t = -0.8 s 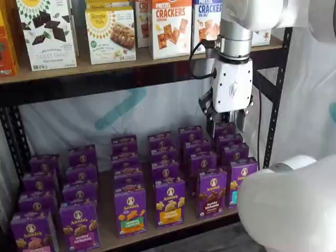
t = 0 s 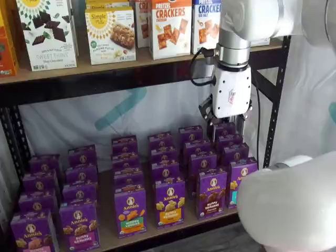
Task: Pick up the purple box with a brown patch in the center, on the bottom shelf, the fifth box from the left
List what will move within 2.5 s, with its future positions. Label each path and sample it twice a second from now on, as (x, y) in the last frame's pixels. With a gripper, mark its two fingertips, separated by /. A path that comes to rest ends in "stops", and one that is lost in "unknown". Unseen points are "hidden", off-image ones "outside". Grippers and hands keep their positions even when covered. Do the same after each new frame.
robot gripper: (213, 143)/(242, 137) (212, 151)/(240, 146) (209, 162)/(235, 159) (207, 177)/(231, 172) (205, 183)/(228, 179) (203, 190)/(225, 185)

